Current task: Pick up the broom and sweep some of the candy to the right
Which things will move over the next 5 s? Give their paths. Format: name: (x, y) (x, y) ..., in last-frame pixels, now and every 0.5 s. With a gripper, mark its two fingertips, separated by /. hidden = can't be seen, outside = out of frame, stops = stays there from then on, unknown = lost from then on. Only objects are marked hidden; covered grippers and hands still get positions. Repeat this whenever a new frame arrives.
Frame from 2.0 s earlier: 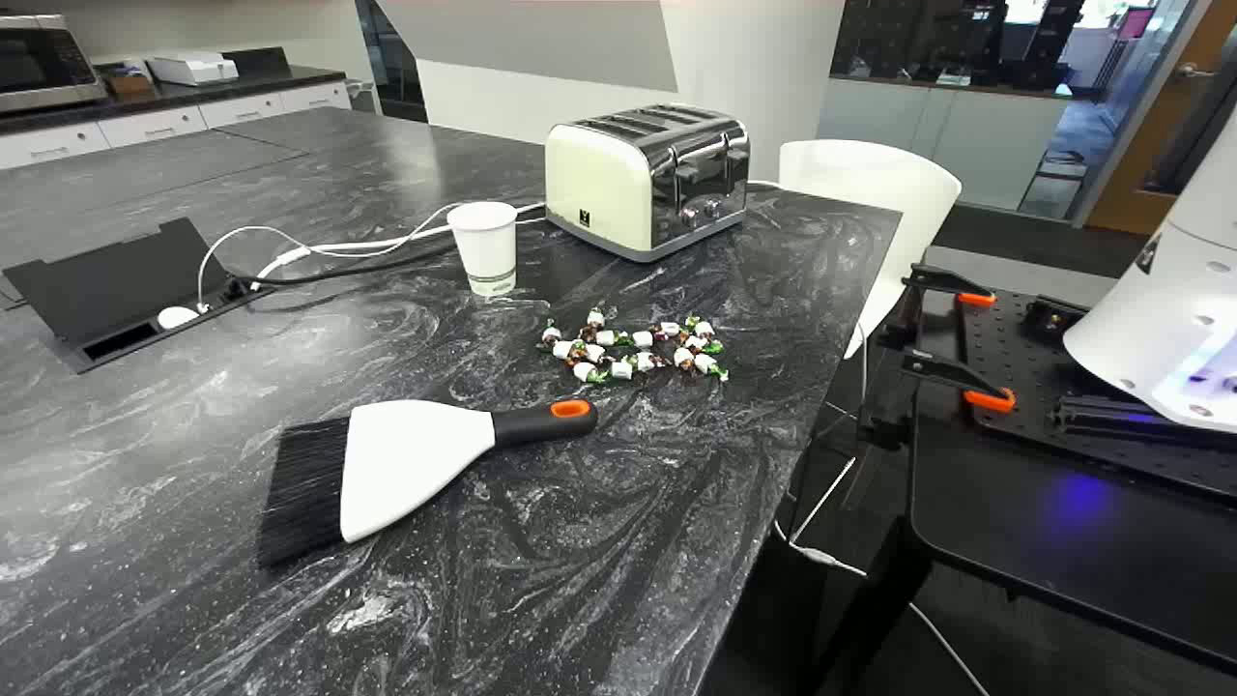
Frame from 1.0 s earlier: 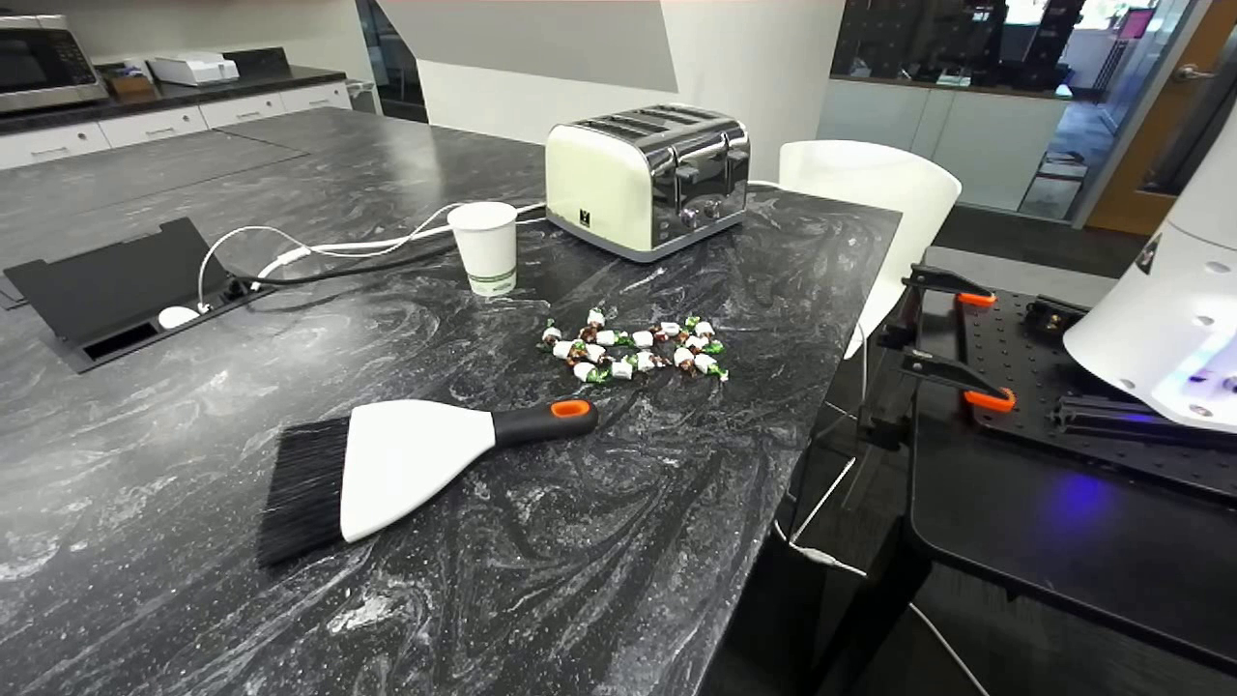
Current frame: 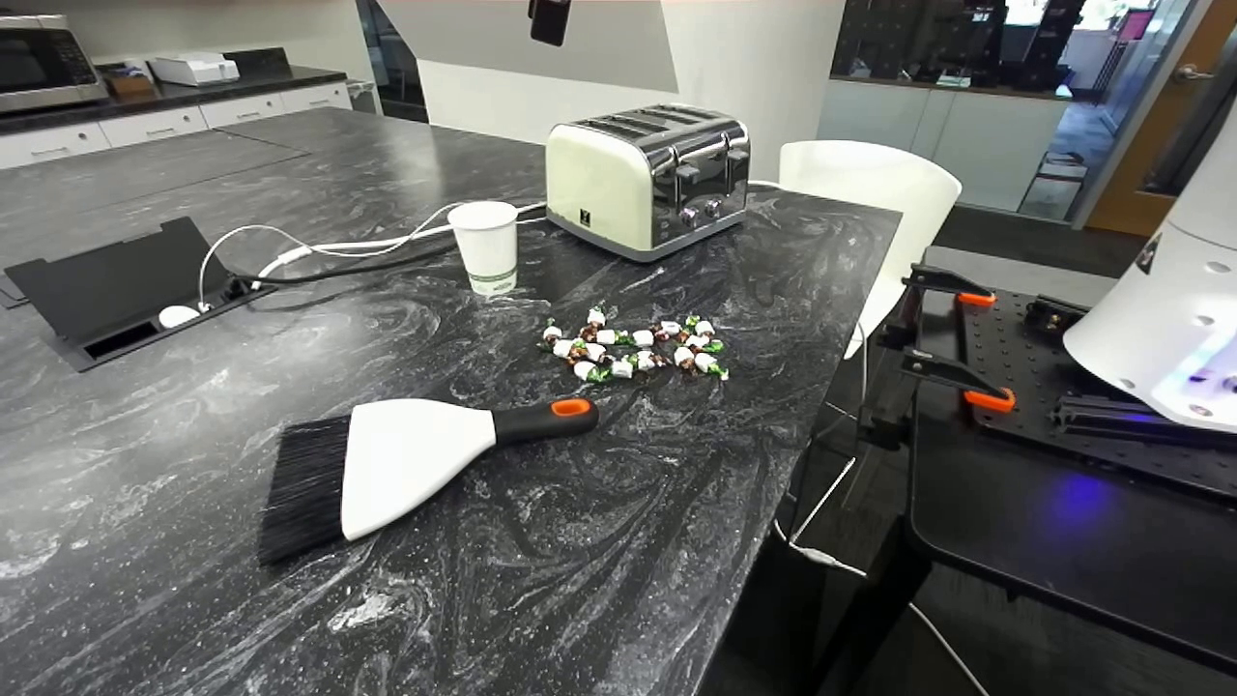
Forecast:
gripper: (537, 18)/(543, 38) (519, 138)/(533, 178) (539, 267)/(562, 319) (561, 325)/(584, 378) (551, 352)/(572, 406) (540, 369)/(559, 422) (533, 383)/(551, 438) (536, 389)/(551, 444) (535, 393)/(547, 448) (536, 411)/(543, 441) (525, 406)/(531, 430)

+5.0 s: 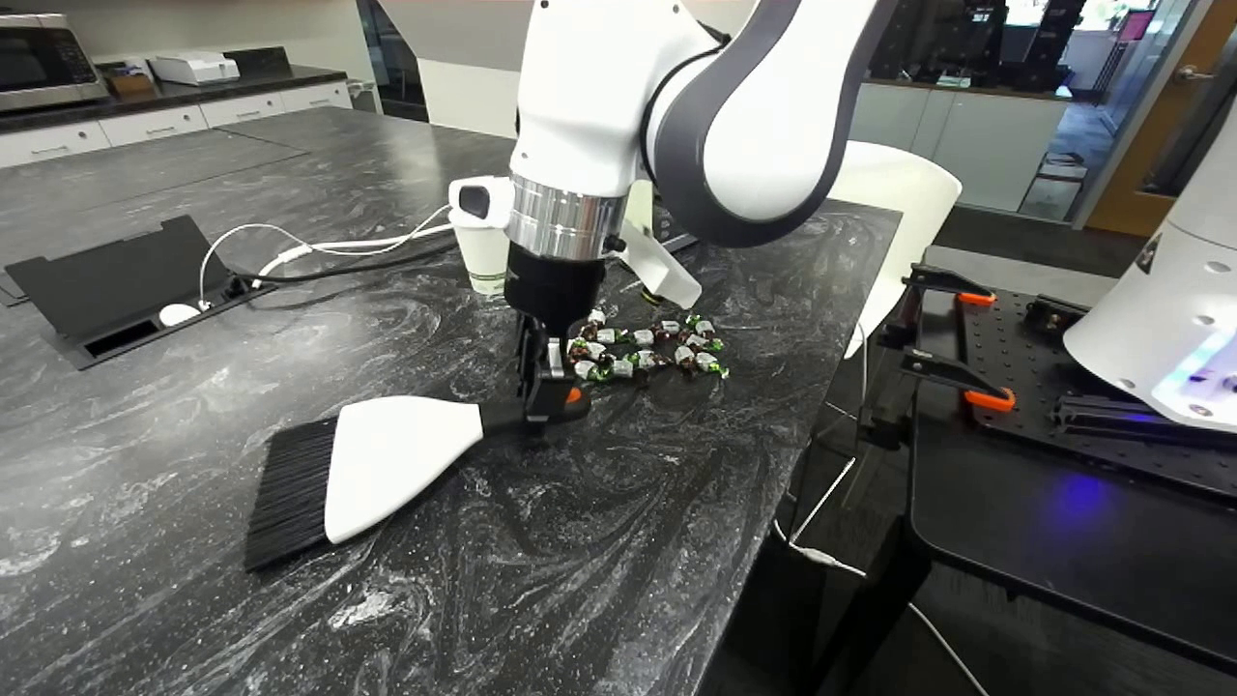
white hand broom with black bristles: (394, 462) (401, 338) (506, 244) (532, 256) (523, 267) (512, 277) (525, 289) (562, 294) (607, 297) (655, 295) (699, 294)
pile of wrapped candies: (636, 350) (636, 350) (636, 350) (636, 350) (636, 350) (636, 350) (636, 350) (636, 350) (643, 350) (657, 350) (679, 351)
gripper: (525, 406)/(531, 430) (528, 276)/(533, 297) (597, 157)/(603, 172) (604, 165)/(611, 180) (596, 169)/(600, 184) (567, 194)/(570, 210) (583, 208)/(584, 225) (624, 228)/(627, 244) (679, 235)/(681, 250) (730, 232)/(733, 246) (772, 234)/(776, 248)

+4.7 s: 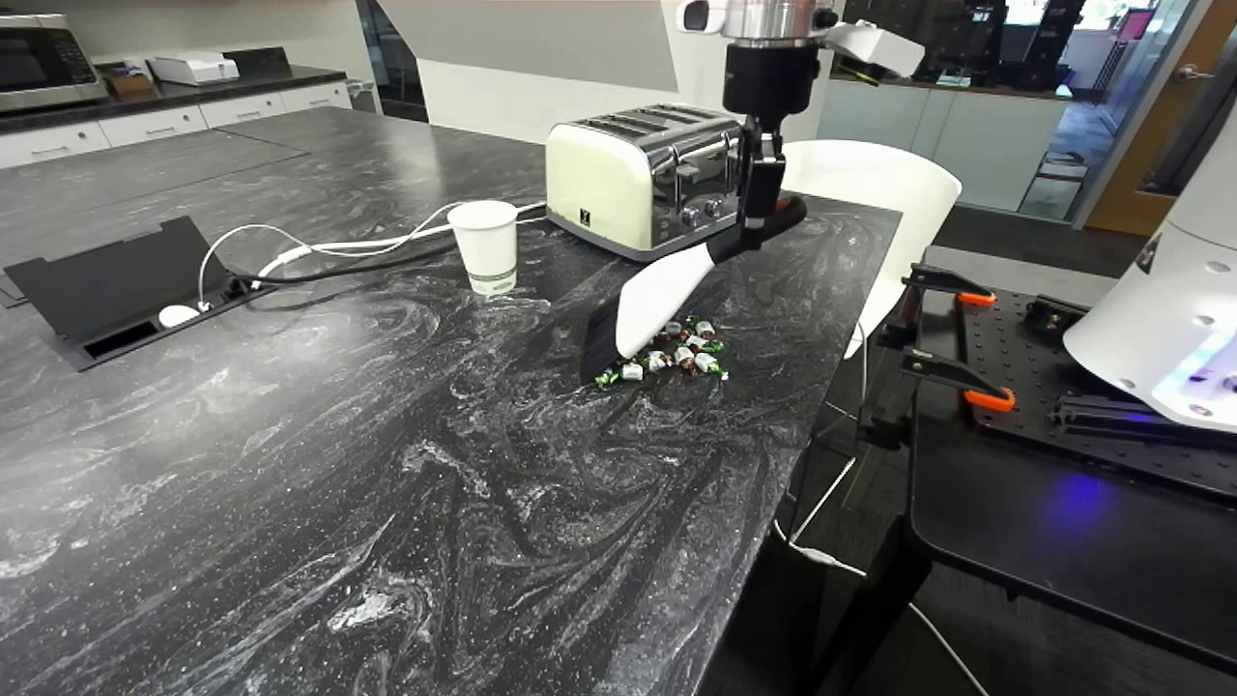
white hand broom with black bristles: (671, 294) (713, 294) (740, 288) (696, 279) (642, 272) (565, 290) (472, 347) (447, 378) (463, 391) stops
pile of wrapped candies: (663, 350) (687, 351) (706, 353) stops
gripper: (744, 232)/(748, 246) (787, 235)/(792, 249) (817, 226)/(825, 240) (775, 207)/(779, 220) (732, 193)/(736, 207) (633, 192)/(635, 207) (535, 270)/(535, 289) (542, 316)/(545, 336) (564, 351)/(570, 370) (554, 321)/(566, 358) (607, 216)/(635, 251)

